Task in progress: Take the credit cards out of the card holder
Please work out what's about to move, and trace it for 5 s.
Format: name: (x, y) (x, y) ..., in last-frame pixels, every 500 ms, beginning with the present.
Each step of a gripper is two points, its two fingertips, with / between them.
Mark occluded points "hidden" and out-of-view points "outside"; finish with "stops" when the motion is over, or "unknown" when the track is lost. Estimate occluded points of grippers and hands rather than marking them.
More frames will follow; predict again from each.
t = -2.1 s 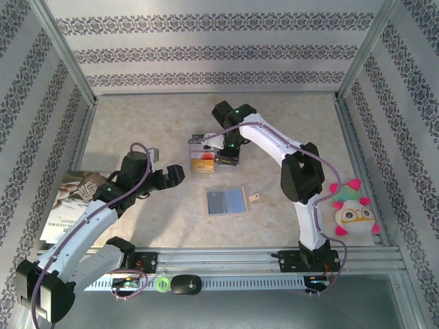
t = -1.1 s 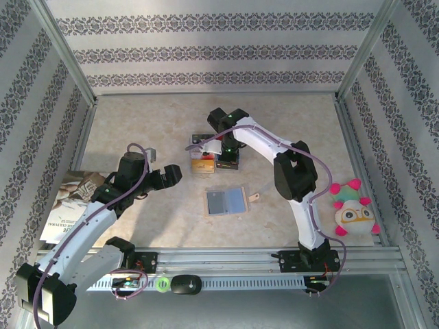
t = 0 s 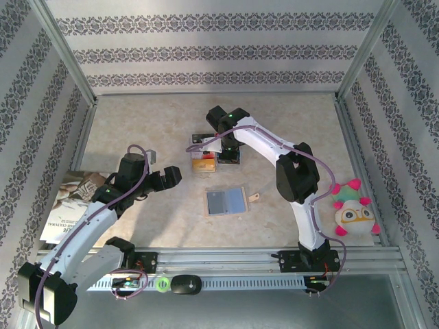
robot's left gripper: (158, 179)/(179, 174) (158, 180)/(179, 175) (159, 182)/(179, 176) (161, 185)/(180, 179) (176, 197)/(194, 194) (168, 198)/(187, 193) (167, 198)/(187, 194) (174, 201)/(190, 198) (196, 202)/(202, 202) (205, 204)/(205, 204) (208, 206)/(208, 206)
robot's right gripper: (229, 159)/(229, 159) (229, 161)/(229, 161) (225, 155)/(227, 148) (213, 139)/(223, 129) (224, 171)/(233, 169) (211, 209)/(220, 201) (211, 212)/(217, 204) (211, 206)/(212, 205) (210, 203)/(211, 203) (211, 205)/(211, 205) (221, 203)/(222, 203)

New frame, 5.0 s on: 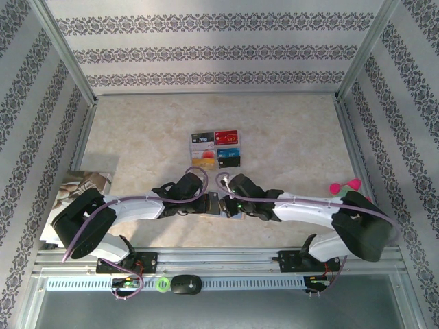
robot's left gripper: (208, 206)/(208, 206) (207, 208)/(209, 208) (222, 206)/(226, 207) (235, 215)/(239, 216) (213, 201)/(220, 203) (206, 205)/(213, 206) (204, 204)/(212, 205) (205, 203)/(214, 206) (209, 206)/(215, 208) stops
robot's right gripper: (221, 203)/(223, 203) (244, 197)/(252, 197) (246, 198)/(253, 197) (249, 197)/(257, 197) (230, 202)/(233, 202) (240, 209)/(243, 209) (237, 212)/(239, 212) (227, 200)/(231, 200) (226, 203)/(230, 203) stops

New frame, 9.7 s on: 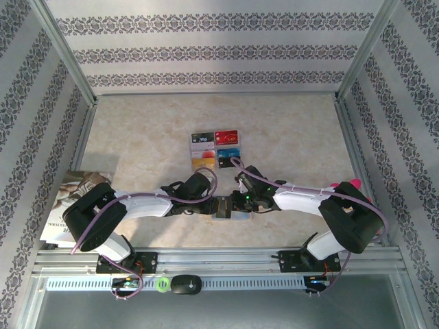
open card holder with blue sleeves: (231, 208) (231, 208) (232, 208) (232, 208) (221, 211) stops
black credit card: (223, 207) (223, 207) (224, 207) (225, 207) (213, 211) stops
robot's left gripper: (211, 208)/(216, 209) (211, 208)/(216, 209) (211, 208)/(216, 209) (212, 208)/(217, 209) (201, 210)/(213, 212) (202, 209)/(209, 211) (205, 217)/(207, 217) stops
robot's right gripper: (228, 206)/(233, 207) (227, 207)/(230, 207) (230, 206)/(231, 206) (235, 205)/(235, 205) (233, 205)/(237, 206) (232, 204)/(236, 204) (230, 206)/(235, 206) (220, 207)/(226, 207) (216, 212)/(221, 212) (220, 209)/(226, 209) (216, 208)/(222, 208)

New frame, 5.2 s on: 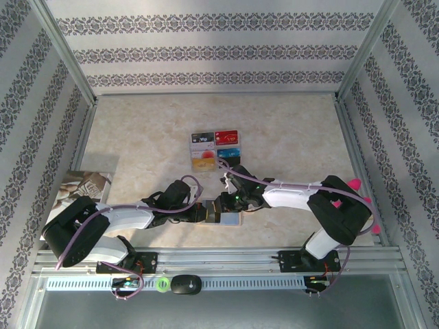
open card holder with blue sleeves: (221, 212) (221, 212) (221, 212) (221, 212) (222, 212) (222, 211) (221, 208) (217, 207) (213, 206) stops
black credit card: (213, 212) (213, 212) (213, 212) (213, 211) (218, 210) (220, 207) (216, 202) (223, 195) (232, 187) (232, 170) (224, 171)
robot's left gripper: (206, 215)/(207, 215) (206, 215)/(207, 215) (206, 215)/(207, 215) (206, 216)/(207, 216) (207, 215)/(208, 215) (207, 214)/(210, 215) (207, 214)/(212, 215) (200, 212)/(211, 213) (193, 210)/(209, 212) (171, 201)/(192, 201) (184, 196)/(196, 195)
robot's right gripper: (216, 209)/(221, 209) (216, 209)/(221, 210) (217, 209)/(222, 210) (218, 210)/(218, 210) (225, 208)/(226, 208) (228, 201)/(229, 201) (220, 203)/(220, 203) (224, 195)/(224, 195) (236, 185)/(236, 185) (234, 167)/(234, 167) (231, 172)/(231, 172)

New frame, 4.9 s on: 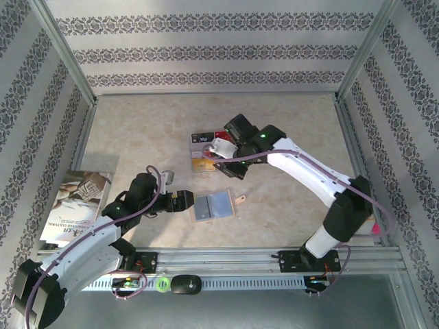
black credit card: (225, 169) (218, 179) (212, 188) (211, 180) (209, 173) (214, 163) (223, 151) (228, 164) stops
robot's left gripper: (179, 198)/(195, 198) (199, 181)/(204, 183) (207, 183)/(208, 185) (207, 177)/(207, 177) (204, 170)/(205, 170) (202, 168)/(206, 171) (184, 173)/(198, 173) (182, 183)/(199, 181) (180, 183)/(195, 179) (177, 182)/(193, 178) (176, 182)/(191, 178)
robot's right gripper: (229, 169)/(229, 168) (224, 188)/(224, 188) (219, 186)/(219, 186) (215, 183)/(218, 179) (212, 170)/(215, 167) (213, 169)/(213, 169) (225, 151)/(225, 151) (227, 166)/(227, 165) (228, 159)/(228, 158) stops

